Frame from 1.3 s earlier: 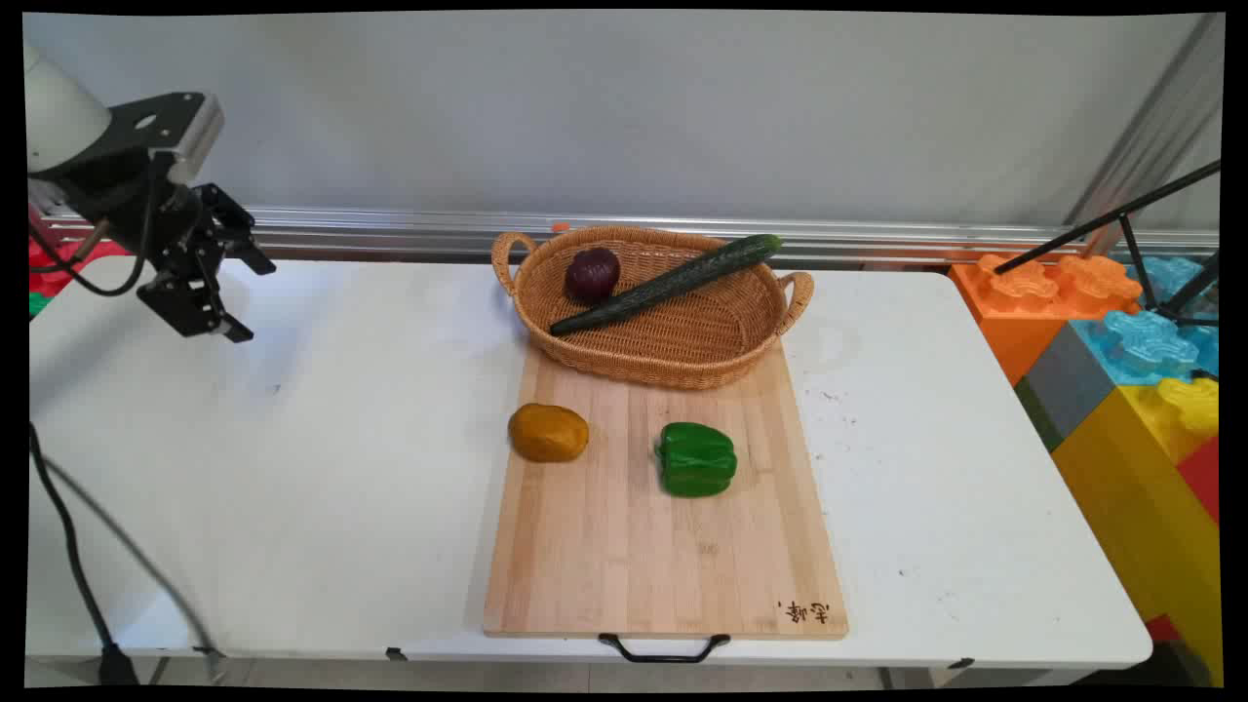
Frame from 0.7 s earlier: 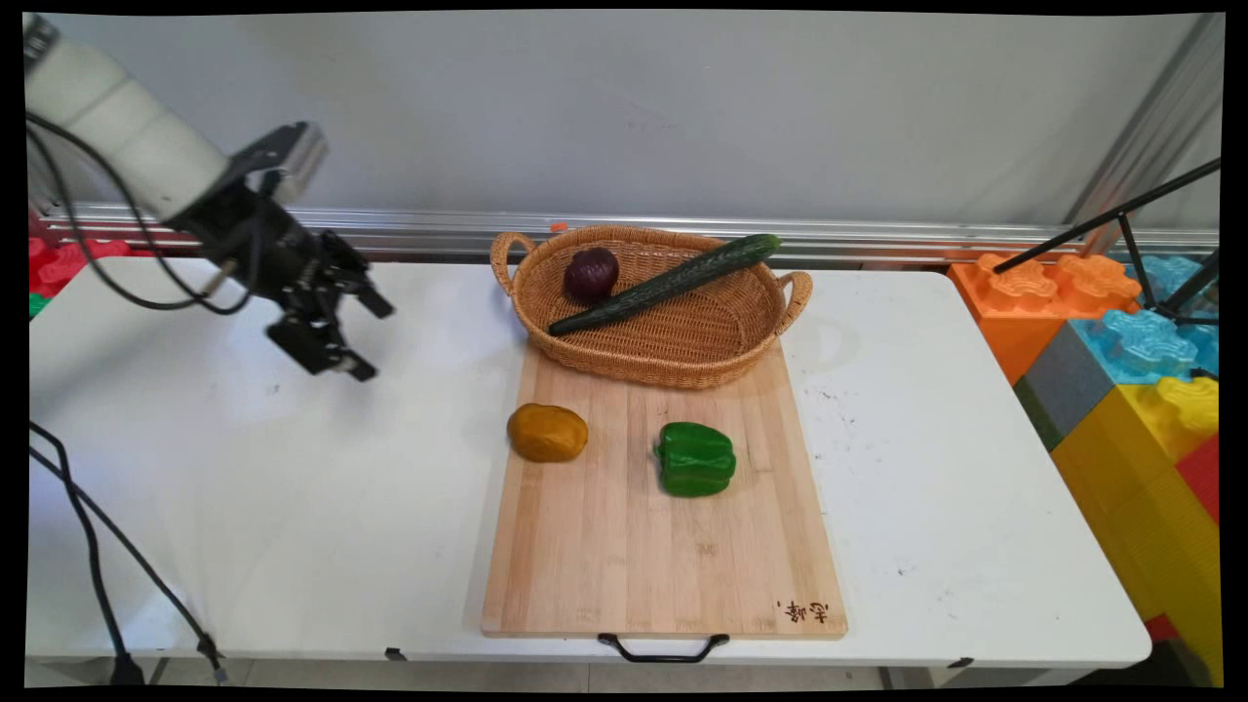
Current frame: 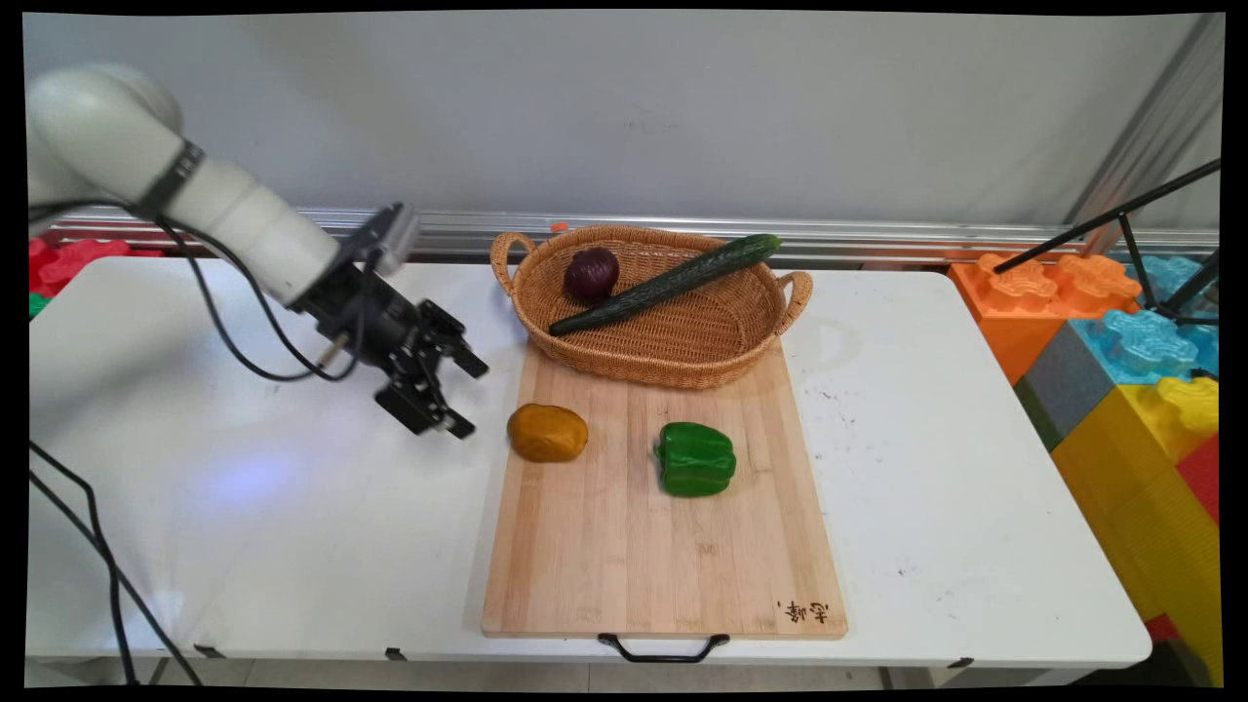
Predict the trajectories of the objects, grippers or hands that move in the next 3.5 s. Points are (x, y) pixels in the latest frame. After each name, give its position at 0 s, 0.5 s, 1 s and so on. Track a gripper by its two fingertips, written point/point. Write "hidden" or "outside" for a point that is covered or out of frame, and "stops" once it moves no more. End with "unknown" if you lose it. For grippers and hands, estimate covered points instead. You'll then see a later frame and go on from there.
yellow-brown potato: (548, 433) (548, 434) (549, 434) (555, 422) (608, 348) (653, 288) (674, 288) (694, 306)
black robot gripper: (468, 433)/(484, 371) (507, 448)/(517, 391) (541, 459)/(547, 408) (552, 443)/(553, 396) (607, 367)/(595, 323) (660, 304)/(639, 269) (689, 299)/(666, 272) (714, 314)/(690, 289)

